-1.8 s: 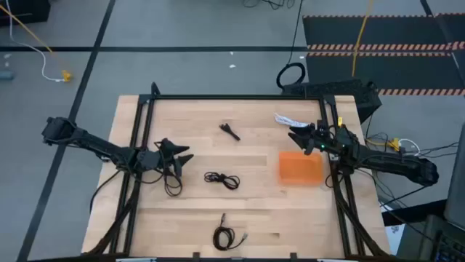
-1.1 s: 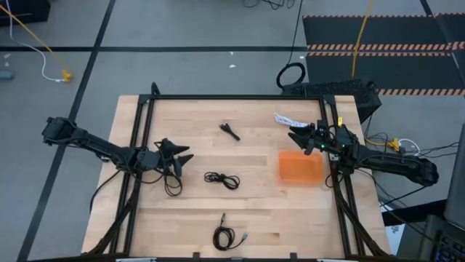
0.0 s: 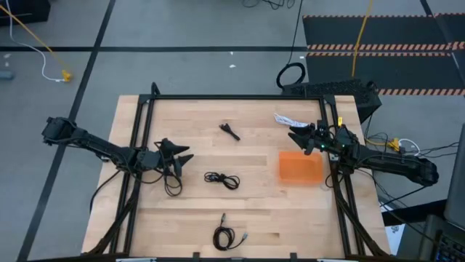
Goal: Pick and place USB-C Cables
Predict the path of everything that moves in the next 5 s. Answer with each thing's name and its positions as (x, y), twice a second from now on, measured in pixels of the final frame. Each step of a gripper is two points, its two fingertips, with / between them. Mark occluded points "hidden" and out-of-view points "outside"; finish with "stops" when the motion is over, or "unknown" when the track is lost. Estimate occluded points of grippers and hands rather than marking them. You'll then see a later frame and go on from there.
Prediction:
robot's left gripper: (190, 148)/(194, 155) (190, 148)/(194, 155) (190, 148)/(194, 155) (190, 148)/(194, 155) (190, 148)/(194, 155) (192, 144)/(195, 152) (192, 143)/(193, 152) (191, 138)/(193, 147) (192, 141)/(193, 148) (191, 141)/(190, 149) (200, 147)/(203, 154)

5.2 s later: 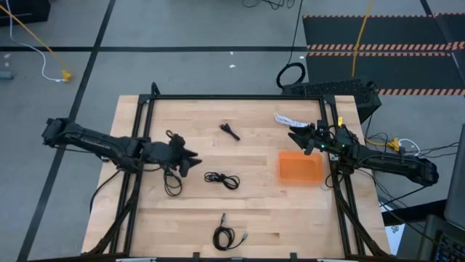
long black bundled cable: (169, 176) (169, 176) (169, 176) (170, 171) (188, 160) (206, 149) (222, 143) (234, 143) (247, 143) (270, 153) (287, 156)
robot's left gripper: (198, 157)/(202, 163) (185, 187)/(191, 192) (178, 182)/(185, 188) (181, 178)/(186, 182) (185, 179)/(185, 179) (208, 171)/(208, 171) (221, 162)/(221, 162) (233, 163)/(233, 163) (244, 162)/(244, 163) (263, 171)/(263, 172) (278, 173)/(278, 174)
robot's right gripper: (288, 133)/(290, 128) (288, 133)/(290, 128) (288, 133)/(290, 128) (288, 133)/(290, 128) (288, 133)/(290, 128) (288, 133)/(290, 128) (288, 133)/(290, 128) (289, 131)/(290, 127) (293, 132)/(291, 128) (303, 130)/(299, 123) (318, 121)/(312, 113)

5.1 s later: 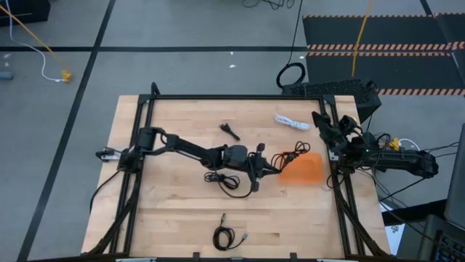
long black bundled cable: (290, 156) (294, 154) (296, 158) (297, 159) (298, 158) (301, 155) (301, 162) stops
robot's left gripper: (279, 171)/(279, 172) (284, 169)/(284, 170) (284, 172)/(284, 172) (284, 178)/(284, 179) (287, 171)/(287, 171) (289, 167)/(289, 170) (289, 164)/(288, 169) (269, 161)/(268, 166) (227, 167)/(228, 172) (213, 172)/(214, 176) (213, 173)/(214, 177)

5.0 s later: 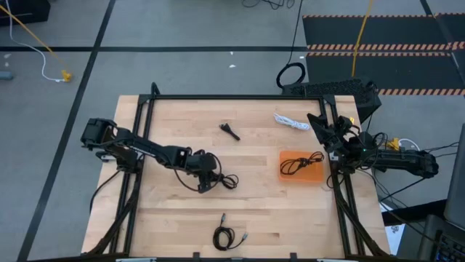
black figure-eight bundled cable: (221, 179) (229, 169) (244, 159) (247, 153) stops
robot's left gripper: (213, 173)/(214, 177) (221, 168)/(221, 168) (237, 158)/(237, 158) (242, 152)/(242, 152) stops
robot's right gripper: (312, 122)/(307, 115) (312, 122)/(307, 115) (312, 122)/(307, 115) (312, 122)/(307, 116) (309, 119)/(305, 114) (311, 118)/(306, 114) (310, 118)/(303, 116) (302, 119)/(300, 116) (302, 117)/(301, 114) (303, 117)/(302, 114) (297, 122)/(298, 116)

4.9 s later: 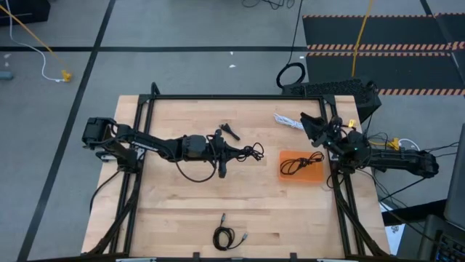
black figure-eight bundled cable: (248, 151) (248, 149) (248, 143) (249, 142) (250, 141) (250, 141) (251, 142) (251, 143) (259, 144) (266, 144) (280, 150)
robot's right gripper: (300, 119)/(300, 115) (288, 127)/(288, 120) (277, 138)/(277, 130) (268, 155)/(266, 143) (261, 150)/(262, 136) (259, 145)/(262, 131) (250, 149)/(253, 135) (252, 140)/(253, 138) (252, 140)/(252, 139) (257, 135)/(257, 135) (279, 143)/(279, 143)

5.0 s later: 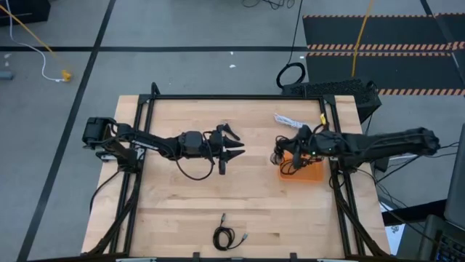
black figure-eight bundled cable: (280, 150) (291, 156) (297, 162) (296, 163) stops
robot's left gripper: (244, 145)/(245, 151) (244, 144)/(244, 149) (243, 141)/(244, 146) (242, 143)/(243, 147) (229, 136)/(231, 140) (219, 153)/(220, 157) (218, 196)/(219, 200) (219, 221)/(220, 225) (219, 229)/(220, 234) (219, 228)/(221, 233) (222, 223)/(224, 227)
robot's right gripper: (279, 143)/(279, 143) (289, 149)/(289, 148) (294, 155)/(295, 155) (288, 158)/(289, 154) (285, 150)/(285, 146) (282, 152)/(282, 148) (279, 157)/(278, 153) (279, 173)/(277, 169) (281, 179)/(279, 175) stops

